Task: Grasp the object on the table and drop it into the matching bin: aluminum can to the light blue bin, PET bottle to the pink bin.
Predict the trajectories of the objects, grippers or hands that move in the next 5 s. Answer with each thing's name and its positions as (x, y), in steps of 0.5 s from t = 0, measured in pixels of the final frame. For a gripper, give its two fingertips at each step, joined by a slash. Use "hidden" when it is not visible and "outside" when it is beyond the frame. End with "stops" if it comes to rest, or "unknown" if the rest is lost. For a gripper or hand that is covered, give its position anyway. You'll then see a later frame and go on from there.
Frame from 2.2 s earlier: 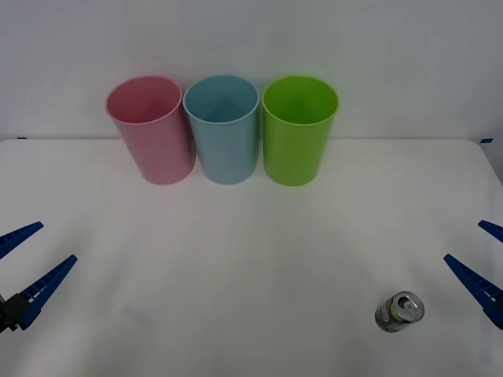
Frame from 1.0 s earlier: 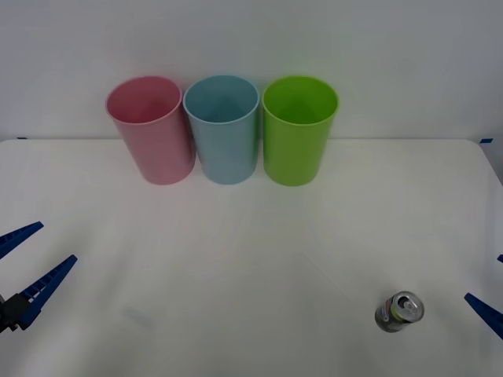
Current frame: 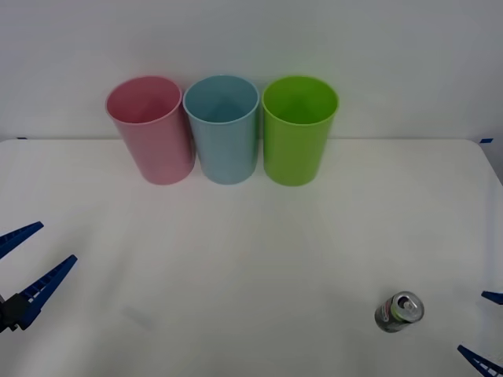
aluminum can: (399, 312) (399, 312) (399, 312) (399, 312) (399, 312) (399, 312) (398, 312) (393, 308) (394, 294) (383, 262) (371, 227)
right gripper: (459, 347)/(483, 294) (436, 346)/(460, 295) (414, 346)/(437, 297) (394, 340)/(419, 294) (377, 331)/(404, 287) (363, 324)/(391, 282) (364, 320)/(387, 284) (373, 308)/(383, 292) (374, 293)/(385, 278) (363, 261)/(375, 246) (350, 225)/(362, 212)

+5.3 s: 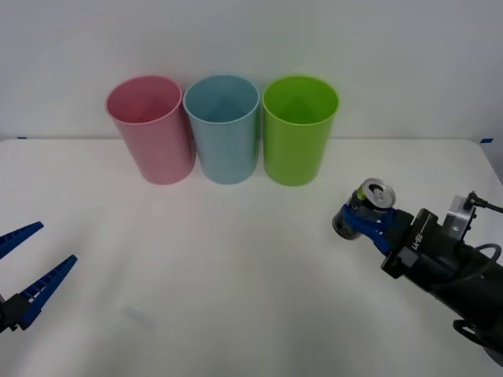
aluminum can: (364, 209) (338, 179) (311, 149) (286, 126) (261, 102) (242, 81) (226, 66) (233, 60) (235, 61) (235, 61) hidden
right gripper: (343, 207)/(356, 194) (317, 176)/(330, 164) (292, 146)/(306, 136) (266, 122)/(282, 112) (241, 97)/(259, 87) (222, 76)/(240, 68) (208, 59)/(227, 53) (215, 55)/(236, 49) (217, 56)/(239, 50) (215, 55)/(244, 49) (199, 58)/(253, 47)

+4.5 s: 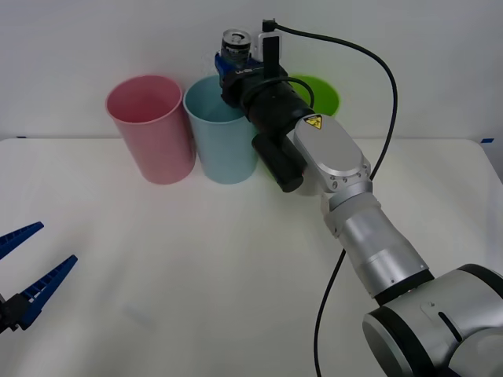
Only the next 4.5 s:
right gripper: (216, 55)/(243, 50) (200, 57)/(255, 47) (181, 67)/(231, 53) (191, 96)/(241, 73) (227, 144)/(275, 110) (284, 193)/(325, 149) (337, 231)/(375, 183) (387, 264)/(422, 213) (414, 282)/(448, 234) (439, 299)/(472, 253)

